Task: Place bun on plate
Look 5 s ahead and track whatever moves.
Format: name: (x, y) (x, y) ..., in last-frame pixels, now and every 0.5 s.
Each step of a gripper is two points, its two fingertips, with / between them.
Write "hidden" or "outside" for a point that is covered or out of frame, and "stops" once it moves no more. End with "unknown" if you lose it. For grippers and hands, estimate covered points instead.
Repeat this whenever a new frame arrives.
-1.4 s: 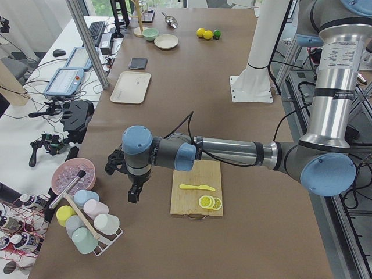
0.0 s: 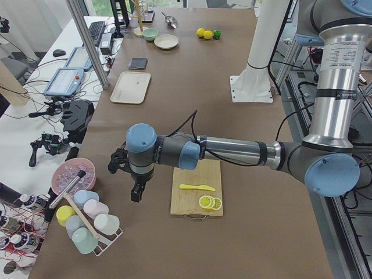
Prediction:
robot's left gripper: (139, 198)/(147, 178) (137, 197)/(146, 177) (138, 198)/(146, 178) (137, 196)/(146, 176) (136, 193)/(145, 173) (135, 187)/(144, 168) (135, 185)/(144, 166) (137, 185)/(145, 166) stops
robot's right gripper: (179, 2)/outside (179, 2)/outside (179, 2)/outside (179, 2)/outside (179, 2)/outside (177, 6)/(178, 2) (172, 18)/(173, 14) (170, 36)/(172, 31) (172, 39)/(174, 35) (173, 40)/(174, 37) (172, 38)/(172, 37)

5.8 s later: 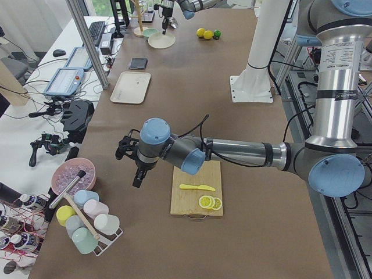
round cream plate: (162, 40) (169, 59) (177, 78) (180, 81) (182, 84) (182, 86) stops
robot's left gripper: (137, 184)/(146, 165) (138, 184)/(146, 166) (140, 179)/(146, 160) (151, 154)/(154, 137) (164, 143)/(165, 128) (175, 149)/(176, 134) (184, 156)/(186, 142) (186, 158)/(188, 145) (186, 158)/(188, 147) (185, 159)/(188, 147) (184, 159)/(186, 150)
robot's right gripper: (164, 35)/(164, 35) (168, 54)/(168, 54) (178, 72)/(178, 72) (182, 77)/(182, 77) (183, 77)/(183, 77) (183, 77)/(183, 76) (180, 73)/(182, 71) (177, 67)/(179, 65) (175, 58)/(178, 56) (173, 46)/(176, 43) (174, 28)/(175, 24)

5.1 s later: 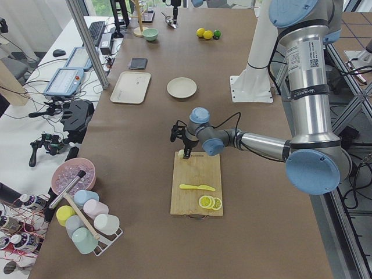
pale bun: (184, 153) (184, 153) (181, 147) (175, 136) (169, 99) (173, 93) (178, 91) (183, 89) (184, 89) (184, 89) hidden
robot's left gripper: (184, 159)/(186, 151) (184, 156)/(185, 152) (183, 152)/(184, 150) (176, 138)/(176, 136) (168, 101)/(169, 99) (181, 81)/(182, 80) (184, 83)/(184, 82) (184, 88)/(184, 87) (183, 90)/(184, 83) (170, 94)/(172, 85) (151, 104)/(153, 93)
robot's right gripper: (175, 25)/(175, 21) (179, 9)/(177, 4) outside outside outside outside outside outside outside outside (184, 0)/outside

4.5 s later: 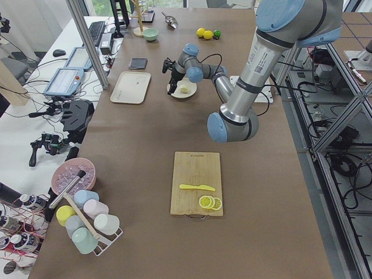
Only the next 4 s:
robot's left gripper: (168, 95)/(170, 85) (149, 105)/(151, 95) (129, 131)/(133, 119) (118, 162)/(127, 146) (141, 190)/(147, 169) (153, 203)/(158, 181) (157, 207)/(161, 185) stops
robot's right gripper: outside (184, 1)/outside stops

